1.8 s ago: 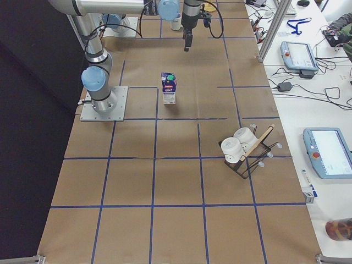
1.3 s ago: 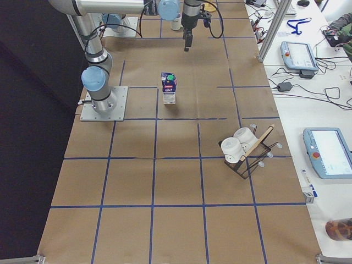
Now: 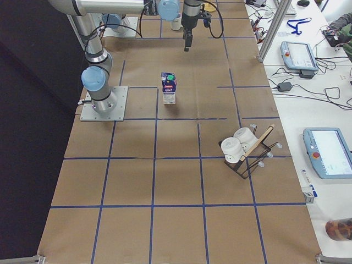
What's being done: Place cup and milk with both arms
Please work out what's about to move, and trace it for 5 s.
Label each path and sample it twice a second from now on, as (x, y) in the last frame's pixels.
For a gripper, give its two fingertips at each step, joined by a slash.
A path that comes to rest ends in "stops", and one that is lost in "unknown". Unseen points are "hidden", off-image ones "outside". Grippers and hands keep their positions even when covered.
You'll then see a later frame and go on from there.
white mug: (176, 23) (176, 23) (176, 23) (176, 23) (176, 23) (176, 23) (177, 23) (183, 23) (188, 23) (197, 29) (207, 39)
robot's left gripper: outside outside outside outside/(176, 5) (177, 4)/(177, 10) (179, 8)/(179, 13) (177, 11)/(177, 17) (176, 15)/(176, 16) (183, 15)/(183, 15) (201, 23)/(201, 23) (214, 36)/(214, 36)

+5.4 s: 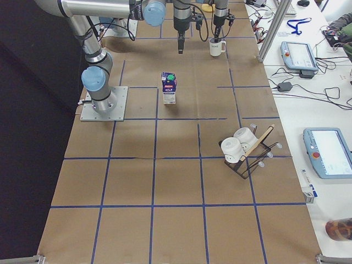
blue and white milk carton: (169, 88) (169, 88) (169, 88) (169, 88) (169, 88) (169, 88) (170, 88) (171, 87) (173, 87) (182, 81) (196, 70)
robot's left gripper: (216, 41)/(216, 41) (216, 42)/(216, 43) (217, 40)/(216, 44) (217, 27)/(214, 33) (204, 3)/(201, 10) outside outside outside outside outside outside
robot's right gripper: (181, 42)/(180, 53) (182, 43)/(181, 54) (182, 44)/(181, 55) (181, 56)/(180, 68) (173, 59)/(172, 71) (173, 67)/(171, 79) (171, 74)/(169, 86) (170, 78)/(169, 87) (171, 79)/(170, 86) (182, 71)/(181, 79) (203, 59)/(204, 66)

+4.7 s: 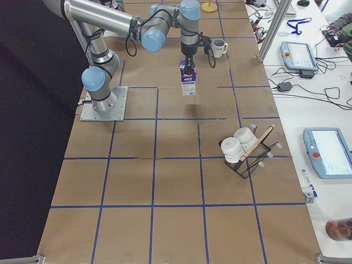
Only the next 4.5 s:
blue and white milk carton: (188, 78) (203, 64) (218, 51) stops
robot's right gripper: (190, 67)/(190, 74) (214, 52)/(216, 58) (224, 41)/(225, 46) (221, 40)/(222, 45) (222, 40)/(223, 48) (221, 35)/(223, 44) (209, 30)/(211, 39) (193, 37)/(194, 47) (184, 39)/(183, 50) (183, 37)/(183, 48)

